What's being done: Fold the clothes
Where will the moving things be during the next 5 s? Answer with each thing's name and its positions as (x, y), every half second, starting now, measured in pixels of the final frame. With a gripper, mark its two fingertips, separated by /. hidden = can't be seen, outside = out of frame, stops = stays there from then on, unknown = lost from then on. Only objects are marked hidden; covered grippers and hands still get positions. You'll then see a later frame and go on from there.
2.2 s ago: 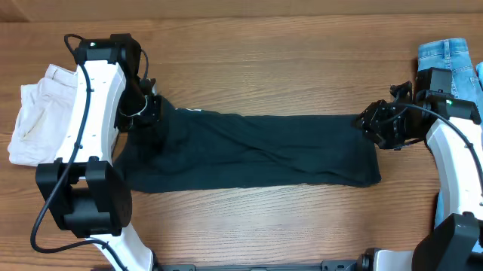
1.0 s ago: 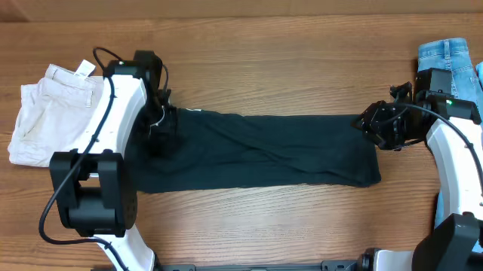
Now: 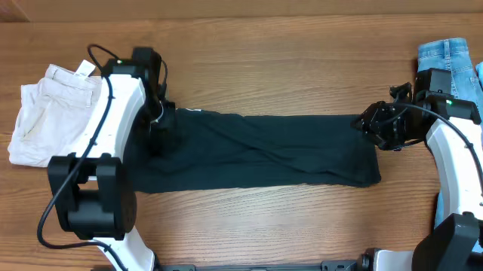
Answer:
robot's left gripper: (162, 135)/(162, 135) (158, 140)/(175, 139) (162, 129)/(163, 129) (165, 151)/(165, 151) (167, 155)/(174, 154) (127, 119)/(159, 113) (153, 116)/(165, 114) (150, 124)/(156, 123) (145, 146)/(146, 146) (139, 155)/(142, 155) (165, 118)/(166, 118)

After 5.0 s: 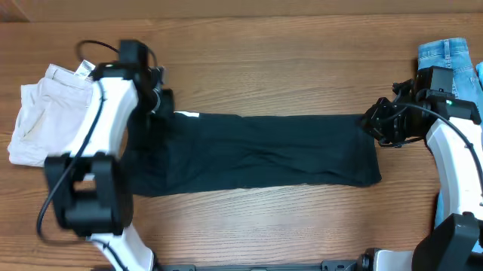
black Nike T-shirt: (243, 150) (241, 153) (241, 153) (255, 143) (263, 140) (262, 140) (258, 142) (253, 142) stops
robot's left gripper: (165, 118)/(166, 118) (142, 145)/(142, 145) (143, 146)/(144, 146) (143, 148)/(144, 147) (160, 124)/(166, 123) (170, 135)/(179, 134) (159, 143)/(159, 143) (147, 137)/(155, 134) (128, 103)/(138, 100) (88, 102)/(121, 94) (80, 105)/(128, 92)
robot's right gripper: (355, 124)/(360, 128) (344, 135)/(344, 135) (336, 134)/(336, 134) (354, 111)/(354, 111) (360, 111)/(360, 111) (359, 112)/(359, 112) (360, 112)/(360, 112) (351, 102)/(355, 109) (373, 105)/(387, 121) (383, 124)/(396, 136) (356, 126)/(367, 133)

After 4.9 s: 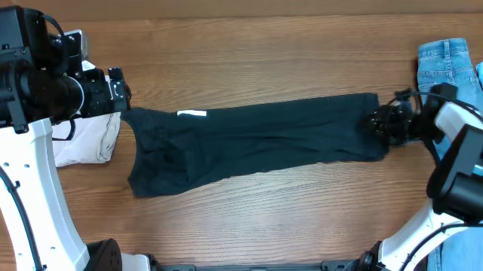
black Nike T-shirt: (253, 142) (254, 144) (244, 144) (219, 146) (216, 146) (216, 146) (216, 146) (216, 146) (216, 146) (216, 146) (221, 148)
robot's left gripper: (80, 105)/(128, 92) (80, 105)/(128, 92) (80, 105)/(128, 92) (80, 105)/(128, 92) (80, 105)/(128, 92) (80, 105)/(128, 92) (79, 101)/(127, 88) (96, 95)/(139, 81) (139, 133)/(168, 117) (143, 144)/(169, 131) (167, 147)/(181, 141)
robot's right gripper: (357, 125)/(368, 133) (373, 137)/(373, 137) (327, 122)/(327, 122) (237, 141)/(237, 141) (237, 149)/(247, 147) (221, 167)/(222, 167) (219, 148)/(233, 142) (291, 109)/(310, 109) (305, 115)/(327, 117) stops

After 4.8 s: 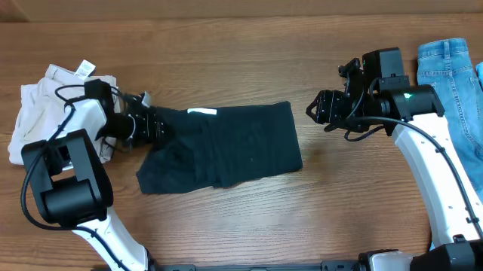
black Nike T-shirt: (217, 146) (225, 150) (213, 147) (194, 139) (208, 141) (215, 142) stops
robot's left gripper: (160, 142)/(176, 136) (166, 151)/(176, 141) (177, 159)/(177, 159) (150, 118)/(151, 118) (220, 133)/(223, 133) (232, 123)/(252, 122) (179, 113)/(179, 113) (239, 145)/(239, 145) (197, 119)/(197, 119) (225, 111)/(225, 111) (239, 101)/(241, 101)
robot's right gripper: (307, 116)/(330, 119) (308, 116)/(330, 120) (308, 116)/(330, 119) (307, 113)/(330, 117) (308, 122)/(331, 126) (308, 123)/(331, 128) (308, 125)/(332, 129) (310, 125)/(334, 129) (310, 126)/(334, 130) (310, 127)/(334, 131) (305, 125)/(316, 126)

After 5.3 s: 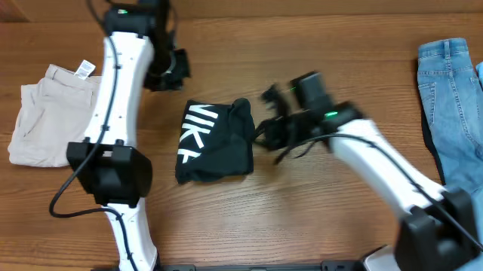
black Nike T-shirt: (216, 141) (216, 141) (216, 141) (216, 144) (222, 150) (224, 150) (233, 146) (263, 129) (262, 130) (260, 133) (258, 134)
robot's left gripper: (179, 88)/(181, 88) (161, 97)/(163, 96) (158, 97)/(162, 96) (157, 98)/(162, 97) (156, 98)/(163, 97) (155, 98)/(164, 96) (156, 99)/(164, 98) (196, 92)/(198, 92) (247, 137)/(247, 137) (241, 146)/(241, 146) (236, 135)/(237, 135)
robot's right gripper: (248, 145)/(250, 145) (269, 175)/(270, 175) (221, 137)/(221, 137) (238, 187)/(238, 187) (261, 182)/(261, 182) (214, 121)/(214, 121) (252, 124)/(252, 124) (278, 114)/(278, 114) (281, 113)/(281, 113) (325, 98)/(325, 98) (268, 138)/(268, 138)

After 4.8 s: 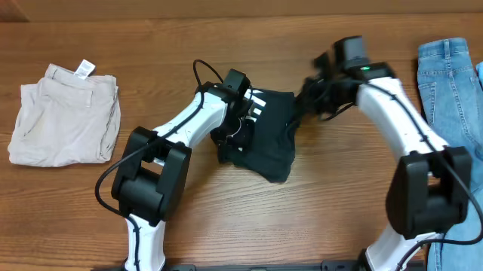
black Nike T-shirt: (260, 133) (257, 135) (258, 136) (254, 137) (253, 137) (253, 137) (259, 138) (261, 140) (208, 109) (121, 99) (47, 98)
robot's left gripper: (241, 144)/(241, 144) (234, 108)/(241, 109) (237, 122)/(240, 123) (225, 128)/(231, 129) (182, 107)/(210, 101) (206, 142)/(230, 129) (233, 145)/(256, 132) (248, 141)/(250, 140) (200, 111)/(202, 109) (95, 109)/(97, 106) (43, 107)/(44, 104)
robot's right gripper: (291, 109)/(291, 109) (267, 155)/(267, 155) (302, 181)/(302, 181) (301, 158)/(302, 158) (277, 153)/(284, 151) (265, 132)/(266, 132) (267, 147)/(268, 147) (269, 151)/(269, 151) (280, 134)/(280, 134) (283, 139)/(283, 139) (286, 145)/(286, 145)

